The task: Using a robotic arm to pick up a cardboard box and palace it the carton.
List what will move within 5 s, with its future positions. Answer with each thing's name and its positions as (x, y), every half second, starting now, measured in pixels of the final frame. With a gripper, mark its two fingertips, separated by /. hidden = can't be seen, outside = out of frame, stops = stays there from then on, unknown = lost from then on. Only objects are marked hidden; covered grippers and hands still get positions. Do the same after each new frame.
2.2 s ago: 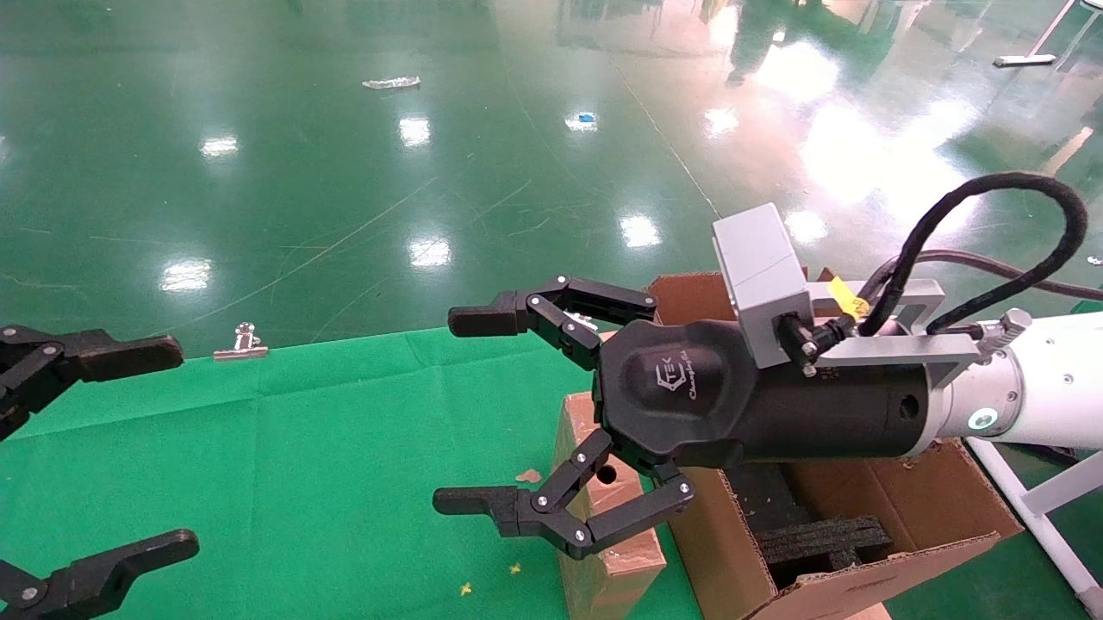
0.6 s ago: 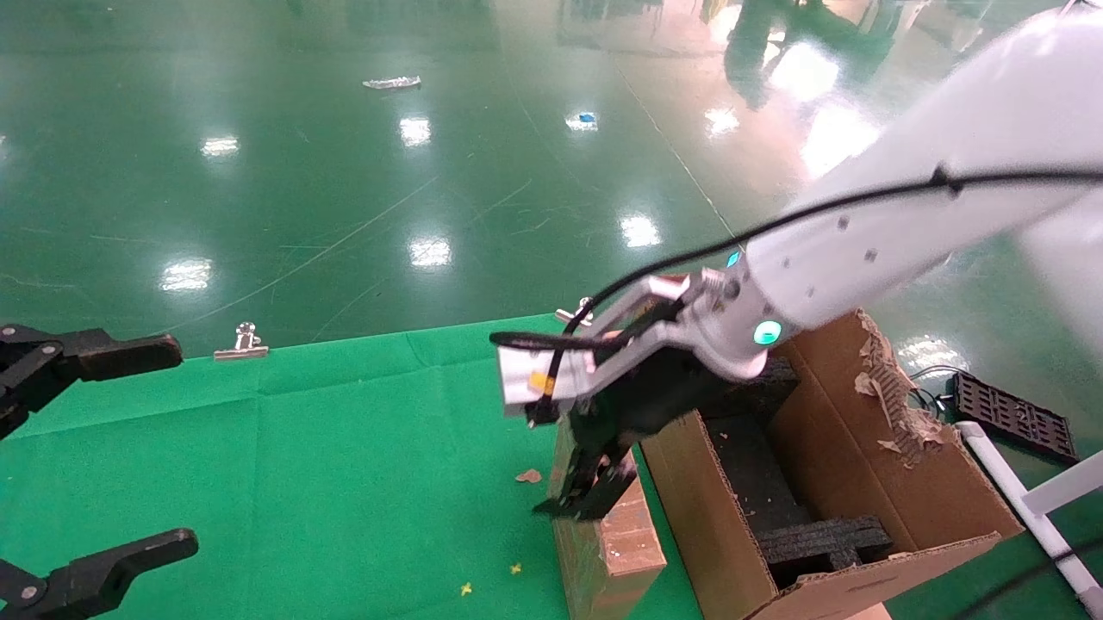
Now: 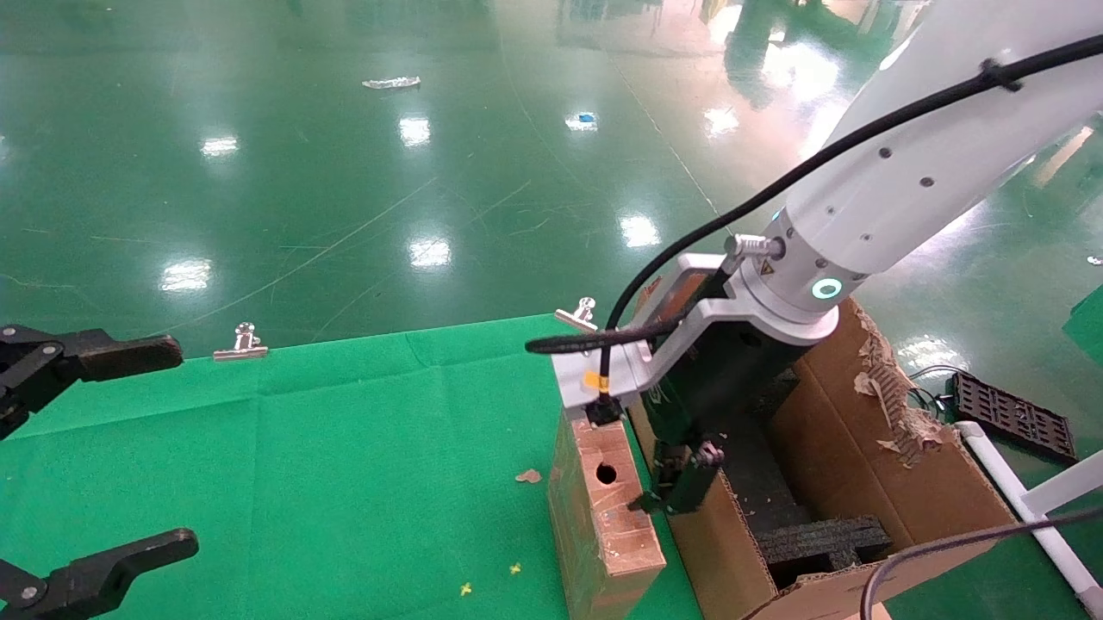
small taped cardboard box: (601, 512) (601, 512) (601, 512) (601, 512) (601, 512) (605, 463) (615, 340) (625, 218) (831, 224) (874, 327) (873, 413)
robot's left gripper: outside/(39, 436) outside/(39, 436) outside/(39, 436) outside/(39, 436) outside/(39, 436) outside/(40, 436) (61, 611)/(54, 444) (86, 564)/(80, 468) (96, 524)/(94, 498) (96, 520)/(95, 502) (92, 546)/(88, 481)
robot's right gripper: (623, 508)/(596, 424) (640, 516)/(622, 432) (588, 505)/(624, 444) (579, 514)/(627, 466) (580, 528)/(627, 480) (588, 528)/(631, 483) (596, 509)/(624, 479) (632, 290)/(644, 279) (826, 233)/(838, 227) (880, 341)/(893, 337) (884, 391)/(897, 388)

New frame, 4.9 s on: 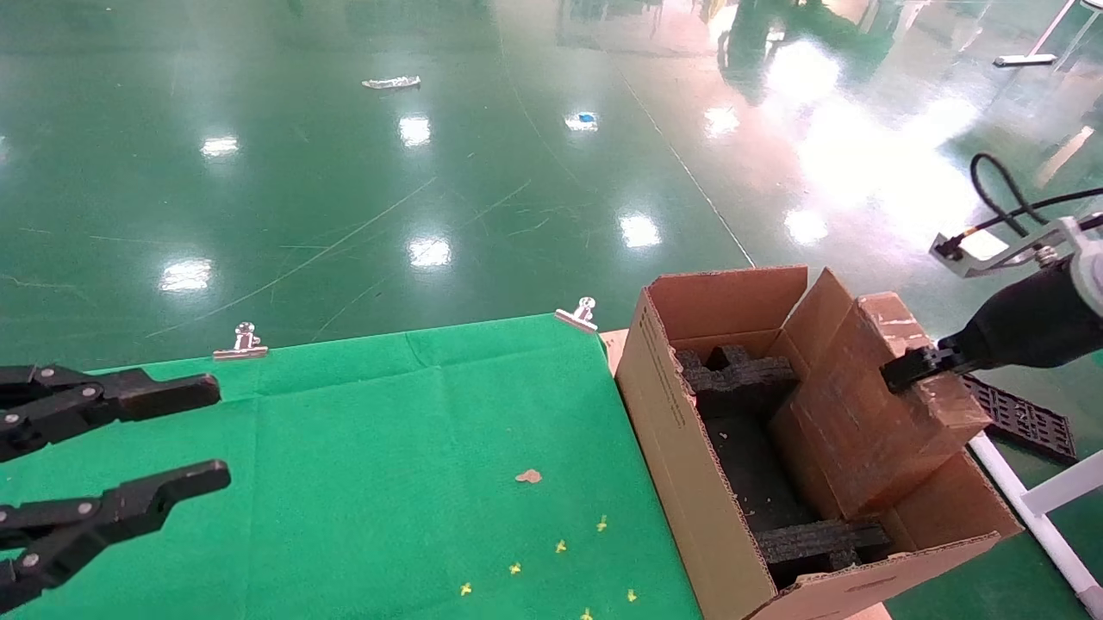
small taped cardboard box: (875, 410) (865, 425) (850, 439) (844, 443) (841, 444) (830, 456) (816, 470) (801, 484) stops
robot's left gripper: (94, 539)/(90, 486) (76, 586)/(69, 456) outside/(45, 439) outside/(39, 436) stops
robot's right gripper: (884, 385)/(897, 382) (868, 412)/(880, 410) (846, 436)/(856, 434) (843, 448)/(853, 446) (845, 448)/(864, 443) (829, 398)/(865, 388) (817, 227)/(867, 202) (748, 201)/(794, 164) (621, 265)/(653, 216) (529, 339)/(551, 269) (471, 434)/(483, 326)

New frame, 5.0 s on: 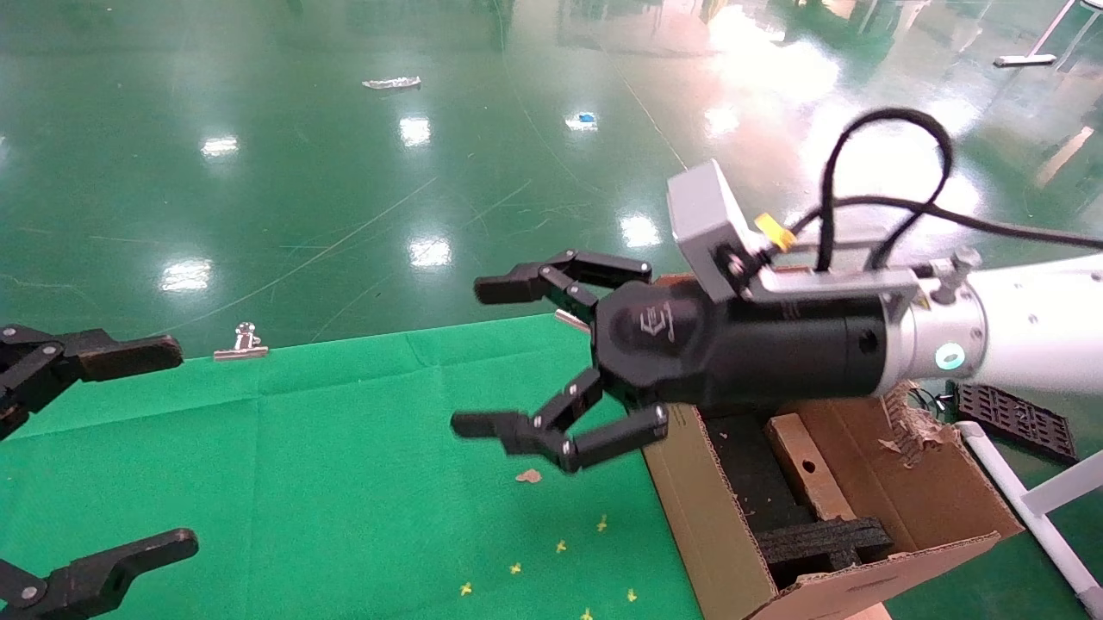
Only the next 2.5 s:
robot's right gripper: (474, 427)/(486, 322) (460, 513)/(464, 368) (459, 509)/(464, 366) stops

